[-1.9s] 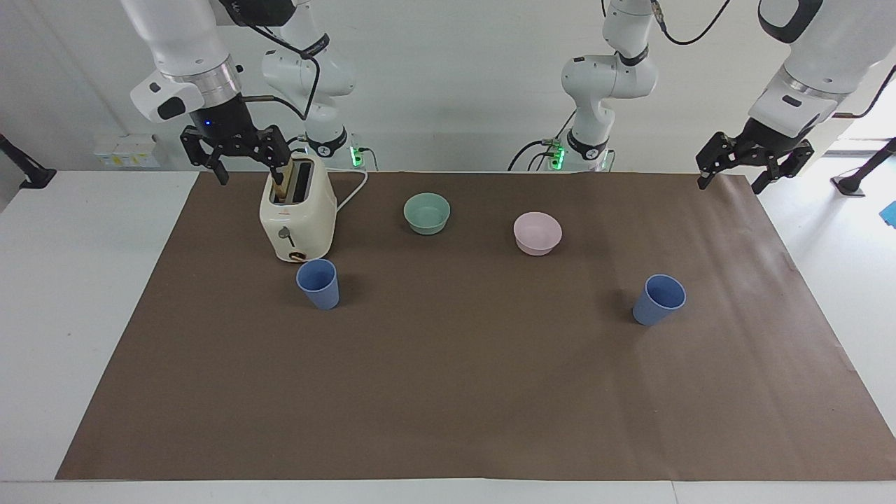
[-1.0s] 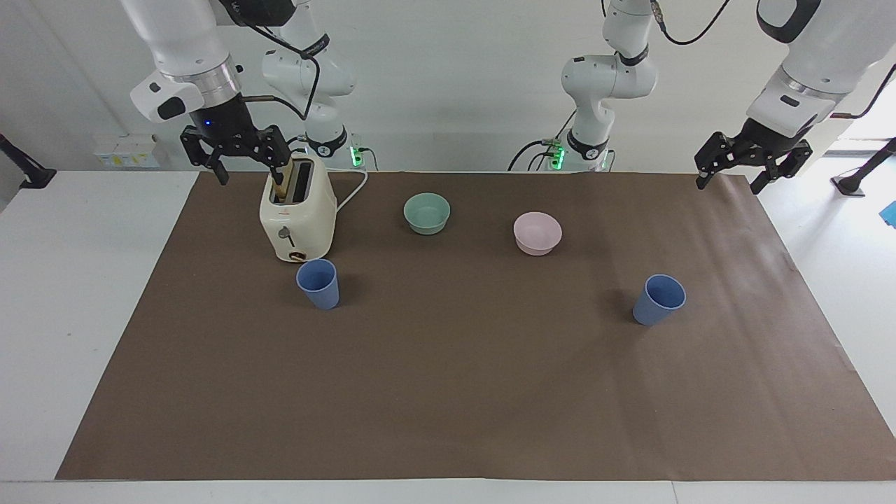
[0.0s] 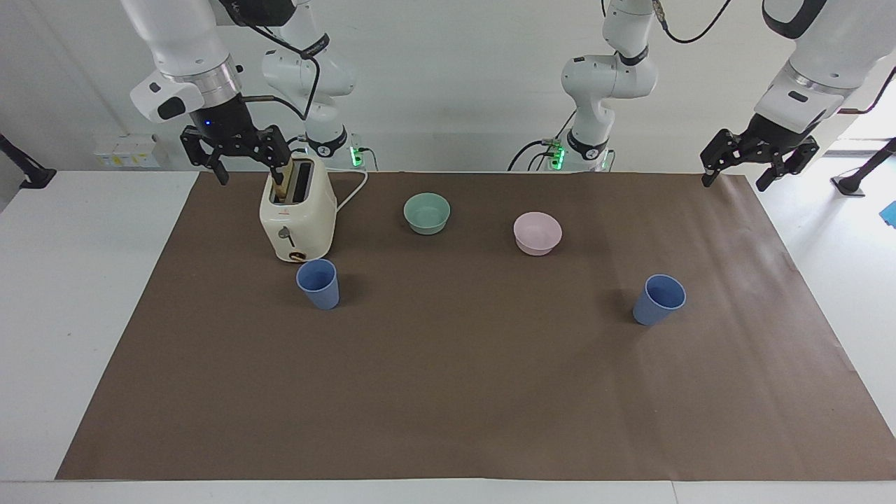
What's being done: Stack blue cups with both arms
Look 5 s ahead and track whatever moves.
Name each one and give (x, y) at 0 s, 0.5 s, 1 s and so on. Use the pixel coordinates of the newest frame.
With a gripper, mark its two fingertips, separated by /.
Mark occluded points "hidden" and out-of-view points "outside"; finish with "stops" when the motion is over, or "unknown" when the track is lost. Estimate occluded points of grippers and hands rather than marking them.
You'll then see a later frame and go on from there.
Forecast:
robot's left gripper: (709, 182)/(760, 186) (709, 182)/(760, 186) (709, 182)/(760, 186) (709, 182)/(760, 186) (709, 182)/(760, 186) (709, 182)/(760, 186) (709, 182)/(760, 186) (716, 182)/(766, 184) (705, 219)/(752, 222) (689, 266)/(733, 268) (671, 301)/(712, 301)

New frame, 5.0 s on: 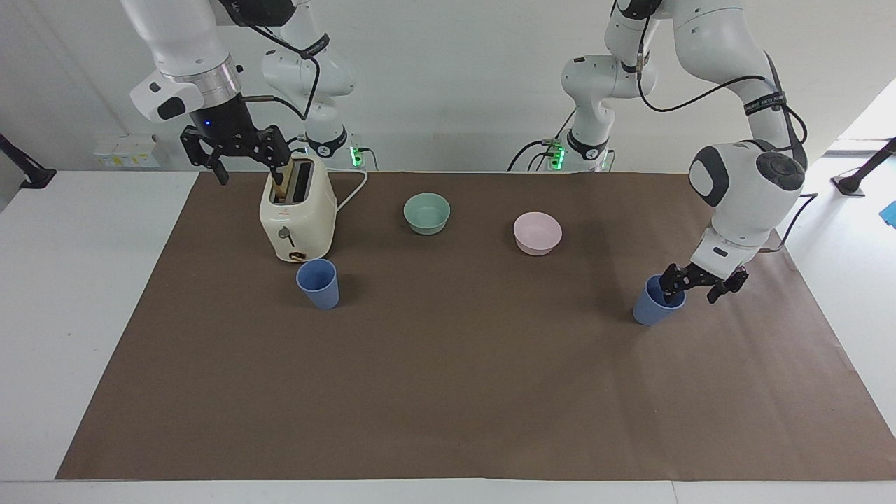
blue cup: (658, 300) (658, 300) (650, 301) (587, 296) (553, 292) (538, 291) (521, 288) stops
robot's left gripper: (671, 301)/(711, 301) (668, 302)/(686, 302) (670, 302)/(672, 302) (606, 296)/(608, 296) (567, 292)/(568, 292) (551, 292)/(553, 292) (531, 287)/(534, 287) (522, 287)/(550, 286) (566, 264)/(607, 263) (646, 233)/(694, 234) (702, 216)/(753, 219)
robot's right gripper: (228, 181)/(278, 181) (228, 181)/(278, 181) (228, 181)/(278, 181) (228, 181)/(278, 181) (228, 181)/(278, 181) (228, 181)/(278, 181) (228, 181)/(278, 181) (228, 182)/(279, 182) (247, 225)/(293, 226) (266, 266)/(309, 265) (285, 278)/(323, 277)

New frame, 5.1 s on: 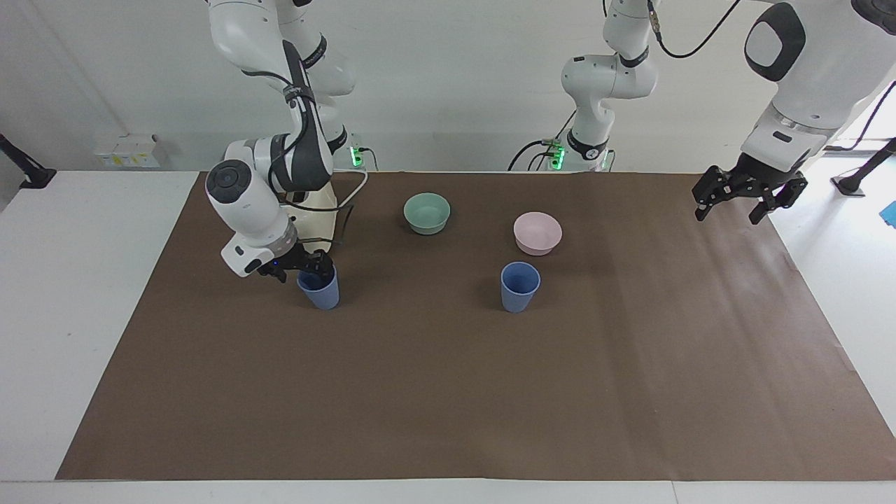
blue cup: (318, 283) (319, 283) (316, 277) (374, 263) (448, 251) (504, 253) (528, 253) (524, 261) (522, 273) (521, 281) (521, 281)
robot's right gripper: (286, 280)/(323, 279) (303, 282)/(310, 282) (297, 276)/(299, 275) (354, 261)/(356, 260) (430, 248)/(432, 247) (483, 249)/(485, 249) (508, 251)/(510, 251) (505, 258)/(507, 258) (503, 270)/(504, 270) (492, 273)/(514, 274) (467, 270)/(509, 272)

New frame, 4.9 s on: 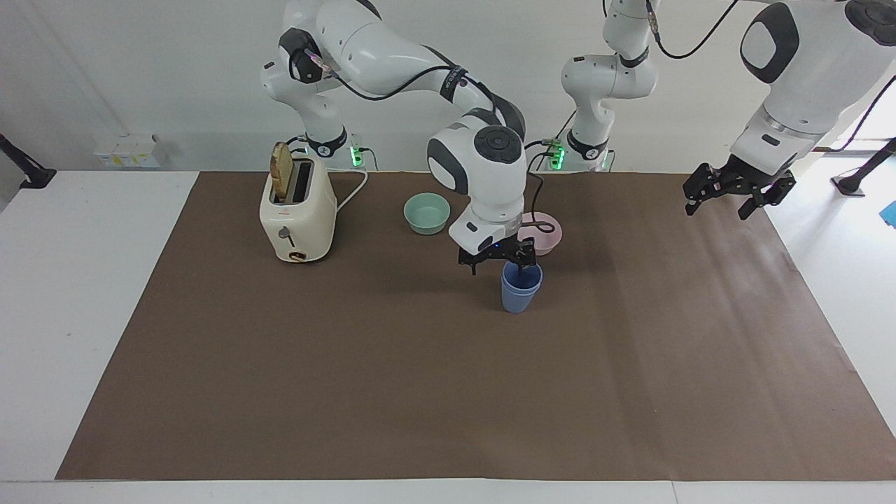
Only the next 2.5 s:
robot's right gripper: (475, 272)/(516, 273) (413, 244)/(460, 246) (306, 223)/(358, 225) (249, 201)/(303, 200) (238, 188)/(290, 186) (242, 186)/(294, 187)

